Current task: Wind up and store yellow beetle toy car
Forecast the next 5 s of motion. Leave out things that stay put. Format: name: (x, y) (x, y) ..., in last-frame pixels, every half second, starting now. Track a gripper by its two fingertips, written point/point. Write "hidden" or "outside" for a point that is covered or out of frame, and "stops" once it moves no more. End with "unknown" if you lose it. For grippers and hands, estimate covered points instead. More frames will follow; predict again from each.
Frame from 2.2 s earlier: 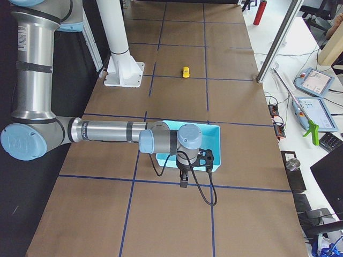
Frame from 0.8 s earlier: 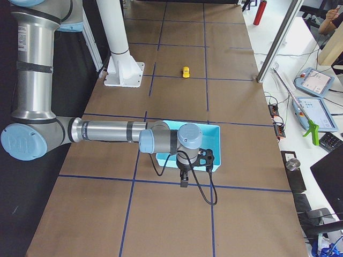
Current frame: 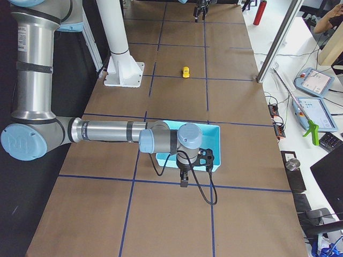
robot's left gripper: (202, 23)/(196, 25) (196, 40)/(187, 42) (192, 57)/(180, 58) (189, 59)/(177, 59) (193, 60)/(181, 59) (193, 70)/(181, 69) (191, 75)/(179, 74) (191, 75)/(179, 75) (191, 76)/(181, 75) (189, 77)/(183, 77) (191, 78)/(185, 77)

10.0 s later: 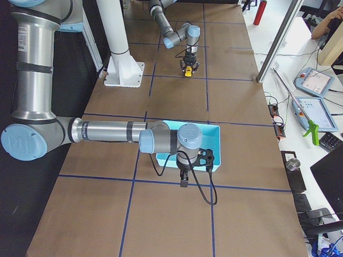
yellow beetle toy car: (188, 71) (188, 70) (188, 68) (188, 66) (188, 65) (187, 64) (186, 66) (183, 82) (179, 108) (177, 122) (177, 122)
robot's left gripper: (192, 77)/(185, 76) (191, 75)/(185, 75) (191, 74)/(185, 73) (191, 72)/(185, 71) (190, 70)/(184, 69) (190, 69)/(184, 68) (190, 69)/(184, 68) (193, 68)/(182, 67) (195, 67)/(184, 65) (198, 63)/(187, 62) (202, 57)/(192, 57)

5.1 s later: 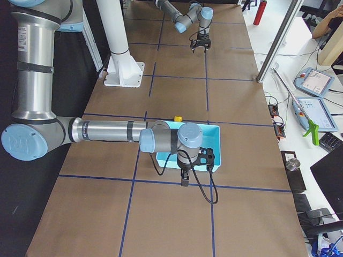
robot's left gripper: (204, 55)/(194, 55) (213, 41)/(204, 43) (215, 30)/(208, 33) (214, 14)/(210, 19) (209, 3)/(207, 9) outside/(202, 4) outside/(199, 3) stops
robot's right gripper: (185, 164)/(184, 182) (186, 160)/(185, 178) (183, 143)/(184, 160) (187, 122)/(193, 136) (192, 106)/(204, 116) (188, 106)/(203, 111) (182, 105)/(196, 108) (177, 109)/(192, 112) (174, 116)/(188, 118) (172, 117)/(186, 118) (170, 117)/(184, 119)

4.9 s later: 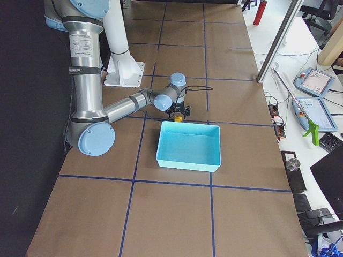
yellow beetle toy car: (177, 122) (177, 122) (177, 122) (177, 117) (177, 110) (178, 113) (178, 121) (178, 130) (180, 138) (182, 145) (182, 146)
robot's right gripper: (170, 117)/(184, 118) (170, 119)/(183, 121) (170, 120)/(183, 122) (173, 121)/(180, 122) (174, 112)/(181, 113) (177, 98)/(184, 99) (177, 112)/(185, 112) (174, 127)/(182, 127) (178, 140)/(185, 140) (179, 143)/(187, 143) (178, 144)/(186, 145)

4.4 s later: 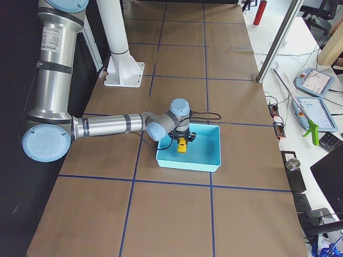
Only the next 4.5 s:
robot's right gripper: (179, 142)/(186, 143) (179, 144)/(186, 145) (178, 144)/(186, 145) (175, 142)/(190, 144) (177, 139)/(192, 142) (186, 143)/(202, 151) (189, 147)/(196, 165) (178, 158)/(178, 178) (178, 173)/(179, 193) (182, 169)/(180, 189)

